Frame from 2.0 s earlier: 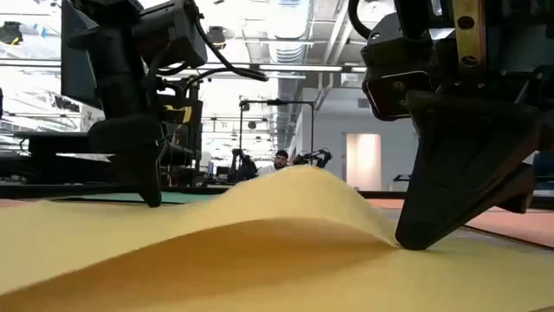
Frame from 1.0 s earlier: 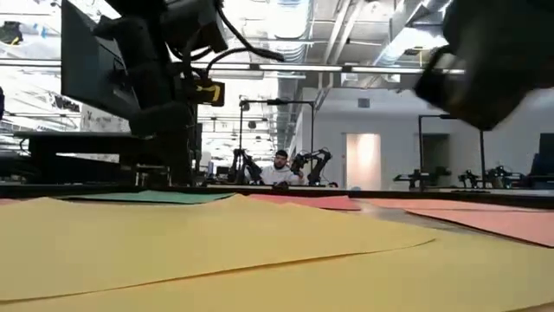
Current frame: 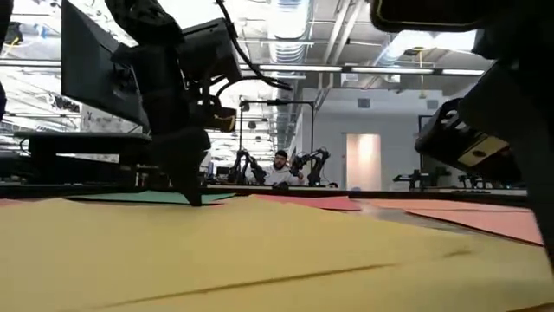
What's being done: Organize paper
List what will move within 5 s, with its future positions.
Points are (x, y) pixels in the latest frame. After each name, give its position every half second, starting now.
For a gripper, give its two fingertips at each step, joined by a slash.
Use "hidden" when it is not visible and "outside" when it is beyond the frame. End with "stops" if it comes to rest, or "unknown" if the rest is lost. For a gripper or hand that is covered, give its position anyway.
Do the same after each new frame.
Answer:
yellow paper sheet: (195, 246) (214, 251) (229, 255) (229, 255) (232, 255) (235, 255) (239, 255) (241, 255) (244, 256) (252, 258) (251, 258)
left gripper: (195, 206)/(199, 205) (211, 163)/(216, 162) (188, 137)/(194, 135) (7, 178)/(19, 176) outside (0, 221)/(0, 218) (0, 221)/(0, 218) (0, 221)/(0, 218) outside outside (0, 234)/(0, 230)
right gripper: (552, 286)/(552, 273) outside outside (385, 186)/(380, 184) (412, 224)/(406, 222) (411, 223)/(404, 221) (408, 223)/(402, 220) (407, 223)/(399, 220) (409, 224)/(399, 221) (415, 226)/(405, 222) (438, 228)/(425, 224)

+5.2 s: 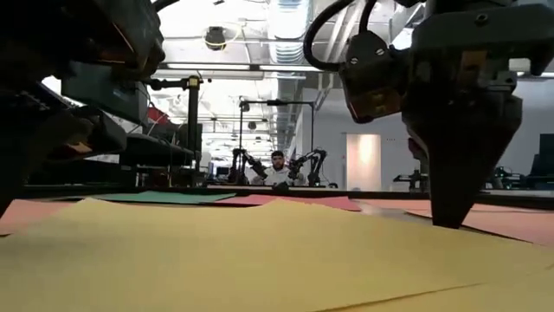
yellow paper sheet: (248, 257) (237, 248) (232, 245) (232, 245) (232, 245) (232, 245) (232, 245) (246, 249) (257, 250) stops
yellow paper sheet: (296, 270) (286, 268) (281, 267) (281, 267) (281, 267) (281, 267) (281, 267) (283, 268) (282, 268) (277, 268) (274, 270)
left gripper: (0, 234)/(0, 230) (11, 215)/(19, 213) (9, 214)/(22, 211) (1, 217)/(4, 215) (0, 200)/(0, 198) (48, 198)/(60, 196) (84, 200)/(99, 199) (95, 204)/(113, 202) (106, 207)/(126, 203) (110, 207)/(129, 203) (85, 206)/(106, 204)
right gripper: (451, 229)/(437, 225) (436, 228)/(426, 225) (412, 223)/(404, 221) (405, 222)/(397, 219) (404, 222)/(396, 219) (382, 216)/(375, 214) (375, 214)/(368, 212) (370, 211)/(362, 208) (366, 209)/(359, 207) (380, 213)/(373, 211) (406, 207)/(399, 205)

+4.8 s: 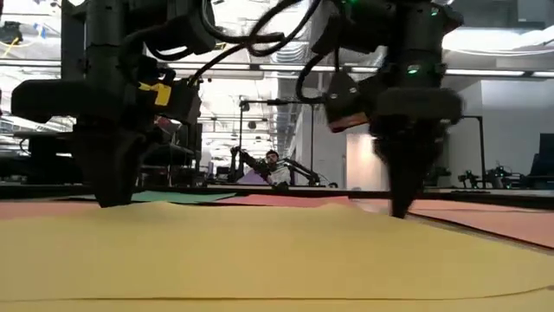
left gripper: (104, 207)/(124, 205) (57, 205)/(80, 203) (0, 208)/(0, 205) outside outside outside outside (4, 184)/(22, 182) outside outside outside
right gripper: (400, 218)/(394, 217) (415, 191)/(408, 188) (476, 228)/(457, 222) (511, 249)/(479, 239) (523, 257)/(486, 245) (531, 263)/(493, 250) outside outside outside outside outside

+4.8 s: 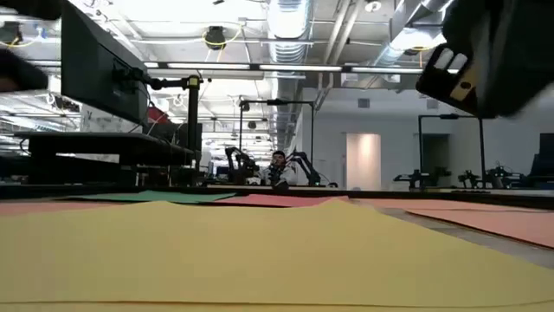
left gripper: outside outside outside (235, 180)/(240, 179) (235, 194)/(240, 192) (235, 207)/(240, 206) (241, 207)/(245, 206) (226, 208)/(230, 207) (203, 209)/(208, 207) (236, 194)/(240, 192) (244, 207)/(248, 207)

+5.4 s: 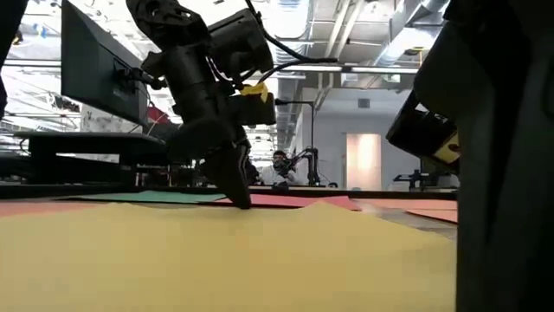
left gripper: (244, 209)/(248, 208) (200, 187)/(206, 186) (156, 166)/(163, 164) (113, 144)/(120, 141) (19, 183)/(26, 181) outside outside outside outside outside outside
right gripper: outside outside outside (377, 84)/(363, 74) (328, 162)/(320, 156) (312, 196)/(306, 192) (320, 209)/(314, 206) (331, 218)/(324, 215) (341, 228)/(334, 225) (351, 228)/(343, 225) (334, 172)/(328, 169)

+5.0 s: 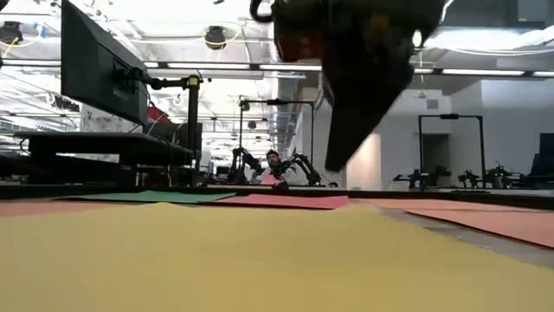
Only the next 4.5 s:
right gripper: (334, 172)/(328, 169) (419, 207)/(413, 202) (503, 242)/(498, 236) (551, 262)/(540, 254) (544, 261)/(518, 251) (546, 262)/(509, 250) (535, 244)/(510, 237) (480, 230)/(464, 224) (462, 226)/(447, 220) (451, 223)/(437, 218)

